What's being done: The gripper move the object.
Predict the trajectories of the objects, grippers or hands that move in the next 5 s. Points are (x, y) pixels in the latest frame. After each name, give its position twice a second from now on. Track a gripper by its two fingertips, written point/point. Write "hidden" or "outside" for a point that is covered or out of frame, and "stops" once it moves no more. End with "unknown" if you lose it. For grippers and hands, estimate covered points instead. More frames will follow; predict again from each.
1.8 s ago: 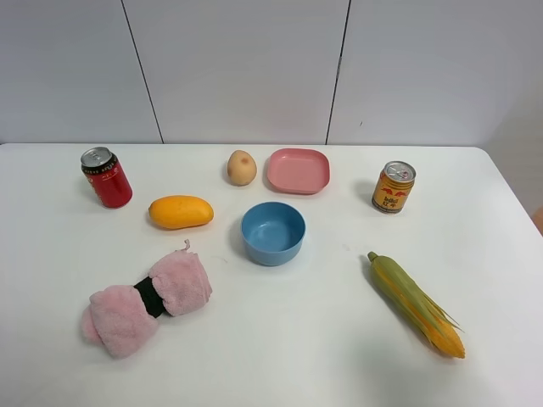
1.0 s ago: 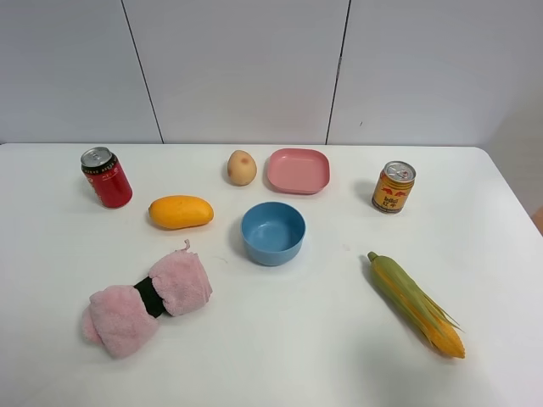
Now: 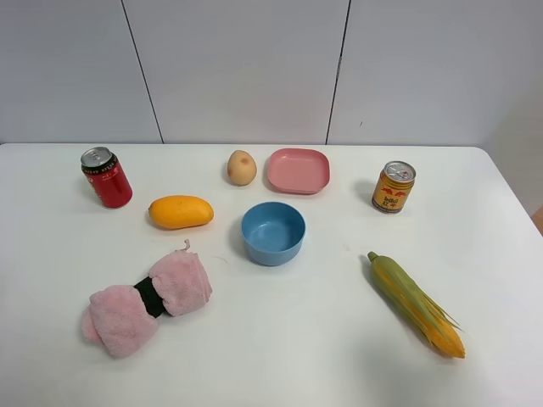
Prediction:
black robot gripper: outside (4, 174)/(17, 156) (72, 174)/(84, 157) (109, 178)/(117, 163) (119, 187)/(124, 170) (115, 190)/(117, 171) (122, 174)/(124, 159) (128, 181)/(130, 167) (132, 183)/(134, 169) (135, 185)/(136, 171) (136, 186)/(129, 172)

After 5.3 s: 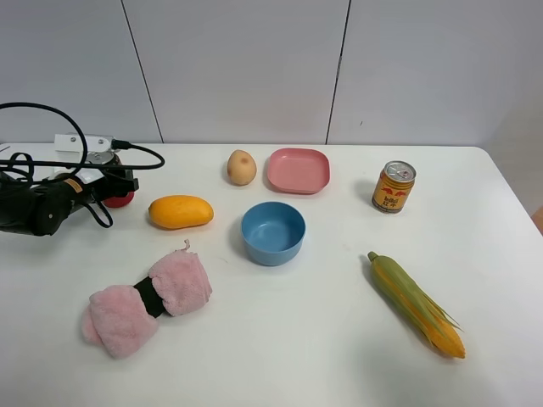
red soda can: (109, 177) (111, 169) (127, 140) (188, 143) (216, 160) (244, 178) (268, 195) (267, 208) (266, 217) stops
black robot gripper: (136, 185)/(119, 170) (137, 177)/(120, 162) (153, 150)/(136, 135) (212, 156)/(195, 137) (238, 178)/(228, 156) (265, 200)/(260, 175) (287, 220)/(288, 193) (288, 231)/(287, 203) (288, 239)/(285, 211) (288, 242)/(286, 214) (289, 239)/(291, 213)

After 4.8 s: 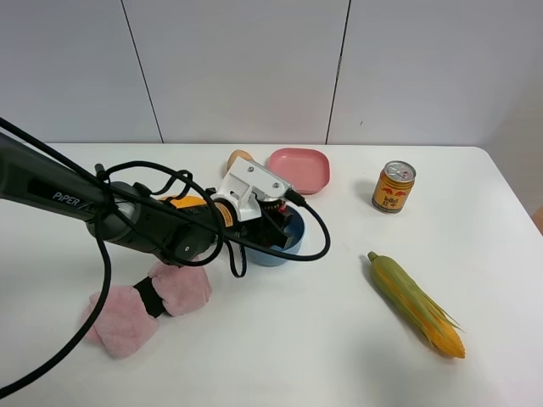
black robot gripper: (288, 242)/(287, 215) (290, 233)/(296, 208) (260, 180)/(262, 157) (231, 128)/(228, 106) (115, 89)/(108, 64) (10, 69)/(1, 41) outside outside outside outside outside

